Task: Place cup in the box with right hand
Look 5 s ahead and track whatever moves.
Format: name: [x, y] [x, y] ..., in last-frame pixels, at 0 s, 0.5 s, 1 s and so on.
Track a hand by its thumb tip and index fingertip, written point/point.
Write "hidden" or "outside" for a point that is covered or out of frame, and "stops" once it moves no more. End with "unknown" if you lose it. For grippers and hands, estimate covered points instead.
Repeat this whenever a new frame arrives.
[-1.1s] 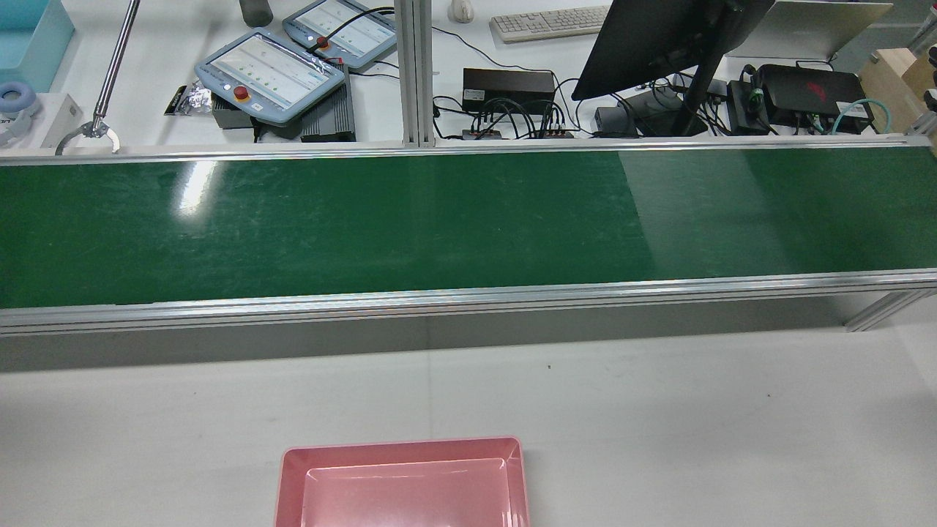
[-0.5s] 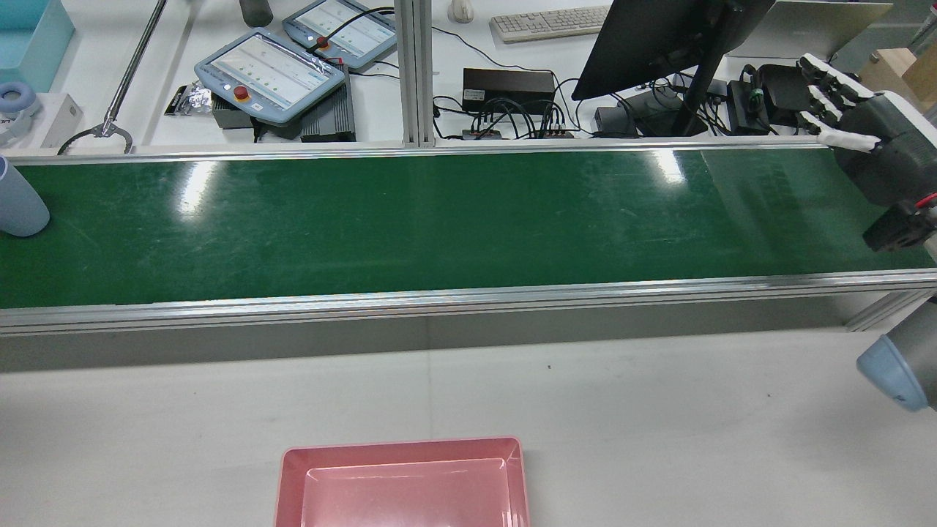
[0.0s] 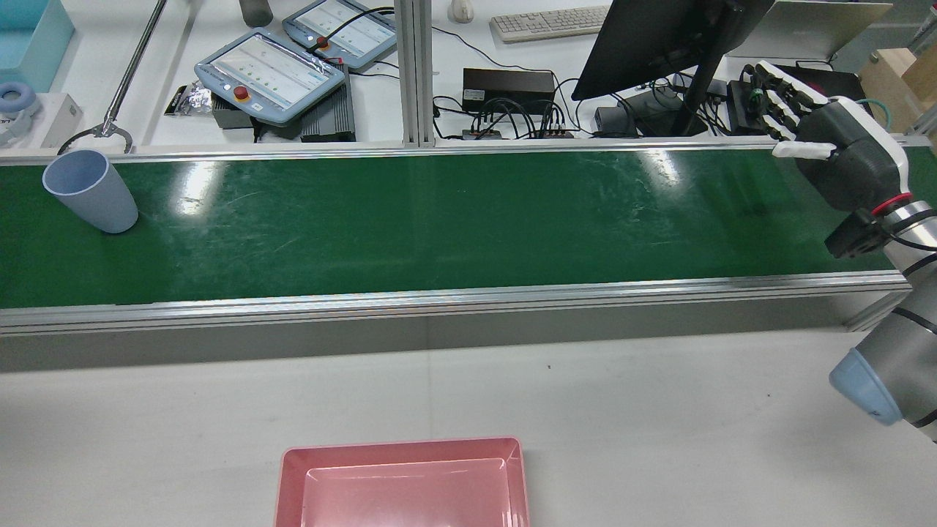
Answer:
blue plastic cup: [91, 190] [185, 187] [266, 184] [351, 182] [436, 180] [520, 178] [603, 176] [675, 175] [723, 172] [739, 165] [726, 153]
right robot hand: [773, 151]/[760, 64] [764, 158]/[748, 69] [752, 171]/[733, 89] [739, 186]/[717, 106] [732, 194]/[709, 114] [728, 199]/[704, 120] [724, 202]/[701, 123] [723, 203]/[700, 125] [721, 197]/[702, 140] [713, 184]/[696, 146] [696, 168]/[674, 124]

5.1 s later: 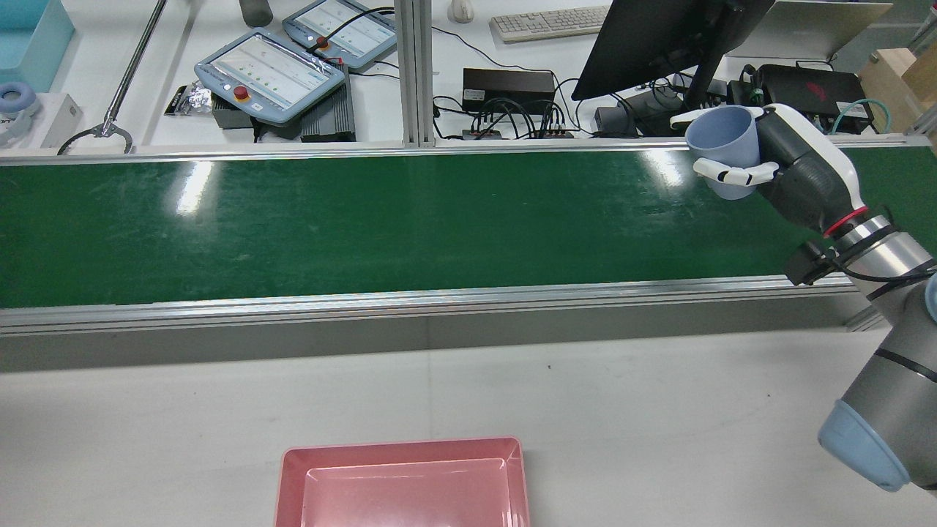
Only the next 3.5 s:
blue plastic cup: [725, 151] [618, 273] [511, 396] [404, 519] [342, 526] [339, 519] [339, 510] [340, 502]
right robot hand: [694, 165]/[671, 122] [619, 284]/[584, 203] [545, 403]/[497, 284] [470, 522]/[411, 365] [509, 463]/[450, 305] outside outside outside

